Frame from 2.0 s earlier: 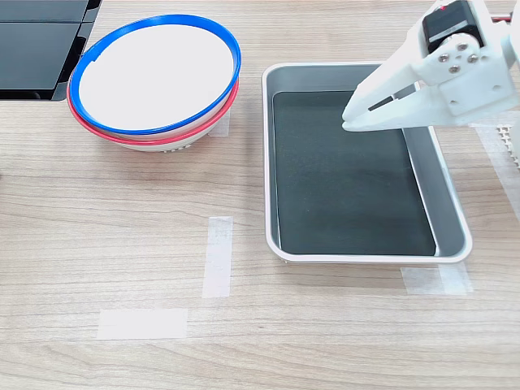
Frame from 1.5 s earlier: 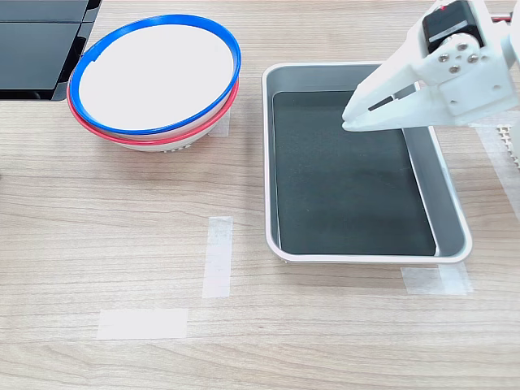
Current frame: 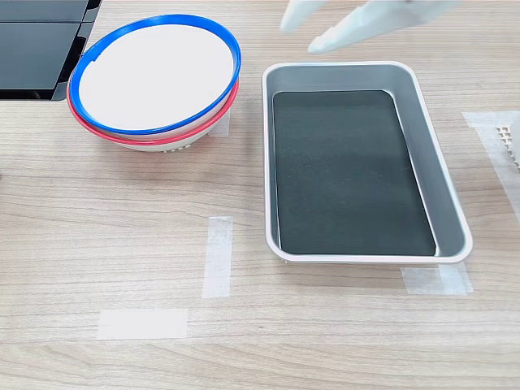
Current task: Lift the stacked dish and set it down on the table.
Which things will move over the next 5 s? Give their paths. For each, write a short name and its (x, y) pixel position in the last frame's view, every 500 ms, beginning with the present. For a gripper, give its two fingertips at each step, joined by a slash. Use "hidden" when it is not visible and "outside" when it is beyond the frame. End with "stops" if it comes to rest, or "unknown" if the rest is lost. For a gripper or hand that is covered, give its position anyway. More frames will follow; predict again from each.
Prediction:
blue-rimmed white bowl: (154, 78) (154, 78) (153, 76) (137, 73) (144, 78) (151, 82) (152, 83) (147, 80) (135, 74) (131, 72) (139, 78)
red-rimmed white bowl: (153, 90) (153, 90) (152, 90) (145, 85) (148, 87) (151, 89) (152, 89) (150, 88) (145, 85) stops
white robot gripper: (284, 30)/(309, 50) (219, 53)/(254, 67) (200, 65)/(233, 80) (214, 50)/(223, 57) (209, 33)/(216, 39) (203, 15)/(208, 21) (214, 50)/(230, 57) (218, 69)/(239, 75) (205, 44)/(217, 48) (200, 40)/(210, 44) (207, 69)/(227, 73)

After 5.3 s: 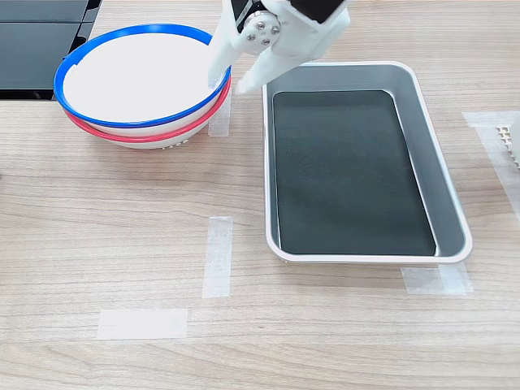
blue-rimmed white bowl: (143, 82) (136, 77) (130, 72) (125, 68) (131, 71) (137, 74) (128, 67) (129, 60) (111, 37) (99, 127) (113, 197)
red-rimmed white bowl: (146, 87) (141, 83) (136, 80) (133, 78) (136, 80) stops
white robot gripper: (211, 86)/(237, 91) (207, 74)/(226, 80) (203, 61)/(215, 69) (201, 53)/(208, 61) (206, 59)/(217, 67) (211, 66)/(225, 73) (191, 50)/(207, 64) (180, 49)/(204, 74) (179, 29)/(192, 56) (193, 96)/(201, 119) (206, 154)/(213, 168)

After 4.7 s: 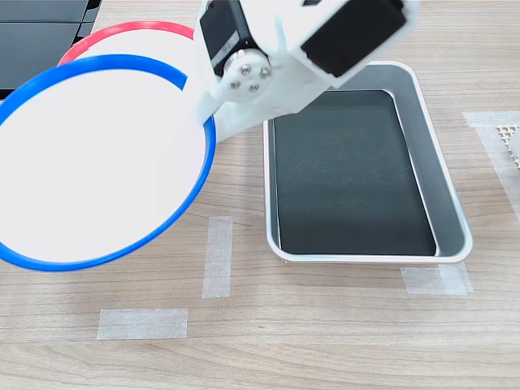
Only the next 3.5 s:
blue-rimmed white bowl: (94, 163) (125, 220) (140, 225) stops
white robot gripper: (198, 123)/(205, 144) (211, 175)/(218, 184) (220, 187)/(236, 196) (278, 117)/(287, 122) (314, 93)/(312, 102) (335, 114)/(334, 123) (343, 123)/(343, 132) (343, 124)/(343, 132)

